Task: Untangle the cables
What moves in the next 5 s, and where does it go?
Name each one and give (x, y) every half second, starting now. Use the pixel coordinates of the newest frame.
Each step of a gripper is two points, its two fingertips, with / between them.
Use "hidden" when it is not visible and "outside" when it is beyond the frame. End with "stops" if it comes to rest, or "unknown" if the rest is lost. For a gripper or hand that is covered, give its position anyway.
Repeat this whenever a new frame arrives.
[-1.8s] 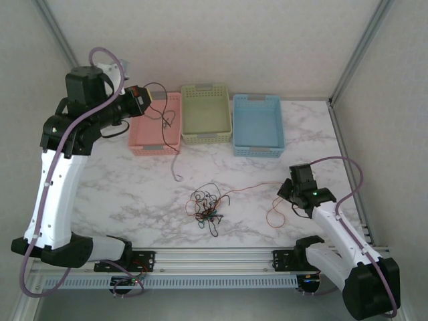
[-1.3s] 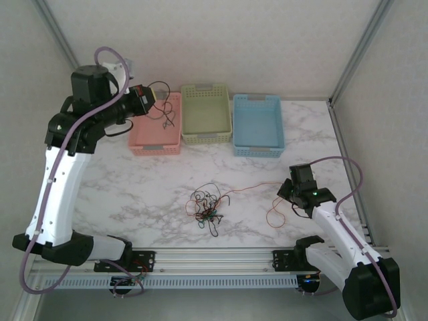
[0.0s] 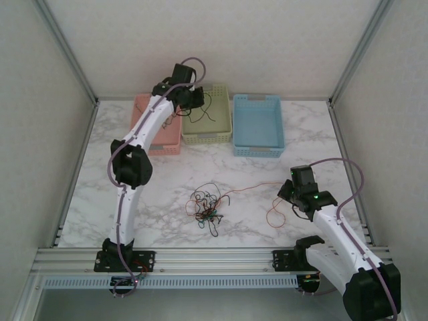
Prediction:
black cable: (202, 110) (203, 78) (217, 98) (210, 89) (207, 89) (209, 101) (210, 114) (210, 122) stops
robot's left gripper: (207, 103)/(207, 103) (200, 61)/(200, 61) (205, 81)/(205, 81) (203, 79)/(203, 79) (199, 61)/(200, 61) (205, 84)/(205, 84) (204, 108)/(205, 107) (193, 115)/(208, 112) (174, 116)/(191, 113) (181, 196)/(198, 196) (188, 208)/(196, 208)

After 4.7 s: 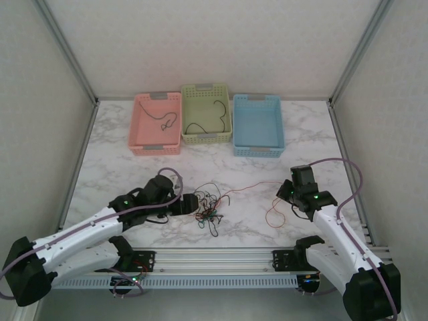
orange cable: (198, 208) (188, 200) (163, 180) (155, 178) (153, 182) (162, 188) stops
orange cable: (254, 200) (252, 198) (245, 195) (245, 195) (246, 197) stops
black cable bundle: (209, 207) (201, 201) (182, 185) (183, 191) (187, 192) (191, 204) (189, 204) stops
short black cable: (203, 207) (194, 201) (174, 187) (169, 185) (169, 188) (175, 201) (173, 199) stops
green cable: (208, 216) (199, 210) (176, 195) (179, 192) (183, 195) (188, 202) stops
robot's left gripper: (182, 204)/(198, 203) (188, 205)/(188, 205) (136, 168)/(136, 168) (113, 160)/(113, 160) (120, 174)/(121, 174) (143, 175)/(143, 175) stops
robot's right gripper: (285, 191)/(285, 191) (286, 190)/(286, 190) (286, 190)/(286, 190) (286, 191)/(286, 191) (289, 194)/(289, 194) (284, 176)/(292, 181) (233, 192)/(240, 196) (198, 202)/(206, 206) (200, 201)/(208, 206) (213, 203)/(222, 207) (201, 201)/(209, 206)

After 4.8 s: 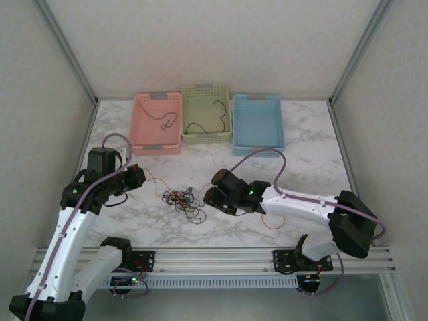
orange cable: (161, 187) (161, 187) (160, 187) (171, 175) (171, 178) (167, 180) (169, 179) (160, 168) (144, 171) (130, 183) (124, 192)
orange cable: (245, 200) (245, 200) (245, 200) (253, 199) (254, 196) (248, 197) (246, 196) (244, 191) (221, 189) (214, 196) (204, 203)
black cable bundle: (187, 204) (187, 204) (185, 203) (211, 183) (247, 188) (255, 190) (254, 184) (261, 153) (263, 152) (287, 169) (298, 178)
short black cable: (171, 198) (171, 198) (168, 199) (192, 179) (207, 182) (215, 193) (223, 189) (219, 170) (217, 173) (223, 195) (227, 208)
green cable: (189, 201) (187, 201) (186, 201) (209, 181) (234, 185) (235, 190) (233, 185) (237, 156) (239, 156) (262, 165) (277, 170)
robot's left gripper: (143, 174)/(143, 174) (143, 174)/(143, 174) (143, 174)/(143, 174) (139, 173)/(140, 173) (122, 173)/(122, 173) (113, 174)/(113, 174) (114, 174)/(114, 174) (107, 173)/(107, 172) (86, 178)/(86, 178) (76, 183)/(76, 183) (67, 183)/(67, 183)
robot's right gripper: (207, 200)/(215, 204) (196, 202)/(203, 206) (193, 202)/(194, 202) (226, 180)/(226, 181) (295, 187)/(295, 187) (305, 189)/(305, 190) (299, 181)/(300, 181) (311, 148)/(311, 148) (331, 140)/(332, 140) (352, 161)/(352, 162) (349, 168)/(350, 169)

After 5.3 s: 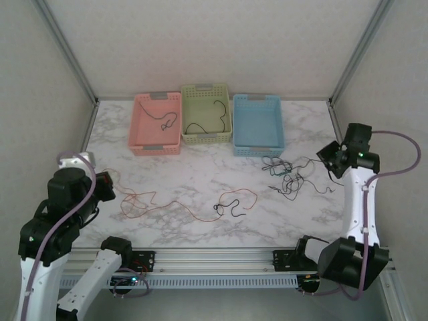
orange cable: (127, 192) (142, 187) (157, 182) (173, 177) (177, 175) (179, 172) (176, 168) (185, 159) (253, 107) (259, 113) (257, 120)
orange cable: (194, 207) (197, 208) (201, 208) (204, 209) stops
black cable bundle: (293, 178) (277, 182) (262, 186) (246, 191) stops
robot's left gripper: (104, 173)/(104, 173) (140, 153)/(140, 153) (143, 149)/(143, 149) (144, 145)/(144, 145) (149, 136)/(149, 136) (152, 137)/(152, 137) (152, 138)/(152, 138) (149, 141)/(155, 141) (131, 161)/(150, 159) (128, 180)/(148, 178) (127, 180)/(147, 178)
robot's right gripper: (326, 159)/(326, 159) (295, 146)/(295, 146) (286, 180)/(290, 183) (270, 162)/(278, 165) (213, 179)/(226, 169) (164, 168)/(175, 147) (160, 157)/(162, 153) (172, 146)/(172, 145) (257, 80)/(258, 80) (267, 86)/(267, 86) (255, 102)/(261, 104)

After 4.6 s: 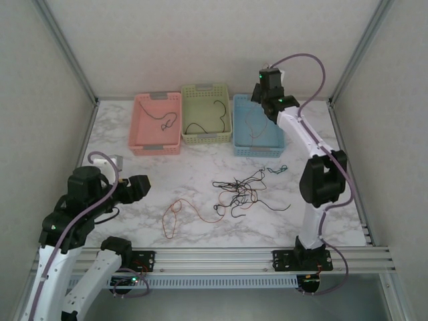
orange cable: (257, 117) (257, 121) (257, 124) stops
orange cable: (204, 209) (204, 209) (204, 209) (204, 209) (204, 209) (202, 200) (178, 182) (177, 182) (189, 192) (199, 199) (199, 200)
robot's left gripper: (127, 180)/(147, 177) (127, 180)/(147, 178) (132, 180)/(151, 176) (158, 204)/(174, 199) (173, 206)/(174, 206) (170, 174)/(170, 174) (92, 112)/(92, 112) (154, 139)/(154, 139) (163, 142)/(163, 142) (173, 162)/(173, 162) (173, 161)/(173, 161)
robot's right gripper: (265, 91)/(265, 91) (254, 103)/(264, 106) (260, 106)/(270, 111) (251, 154)/(261, 158) (250, 169)/(259, 173) (250, 171)/(259, 174) (239, 170)/(248, 172) (215, 186)/(225, 184) (212, 195)/(223, 191) (219, 204)/(230, 202) (218, 219)/(227, 218)

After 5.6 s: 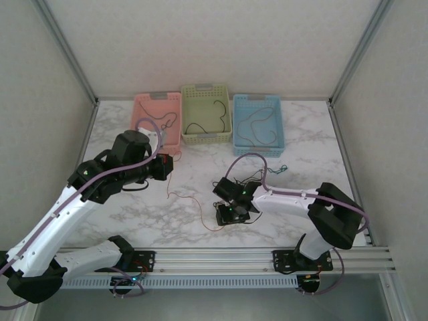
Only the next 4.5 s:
orange cable: (199, 200) (199, 201) (196, 184) (193, 180) (194, 180) (211, 155) (244, 129) (251, 132) stops
robot's left gripper: (173, 161)/(173, 161) (174, 164)/(174, 164) (179, 168)/(179, 168) (185, 169)/(185, 169) (191, 172)/(191, 172) (208, 150)/(208, 150) (259, 106)/(259, 106) (256, 121)/(259, 120) (246, 120)/(258, 118) (228, 125)/(242, 125)
robot's right gripper: (222, 222)/(230, 221) (223, 218)/(223, 218) (216, 186)/(216, 186) (204, 184)/(205, 184) (200, 177)/(200, 177) (221, 147)/(221, 147) (254, 110)/(255, 110) (259, 113)/(259, 113) (257, 110)/(265, 114) (266, 122)/(275, 126)

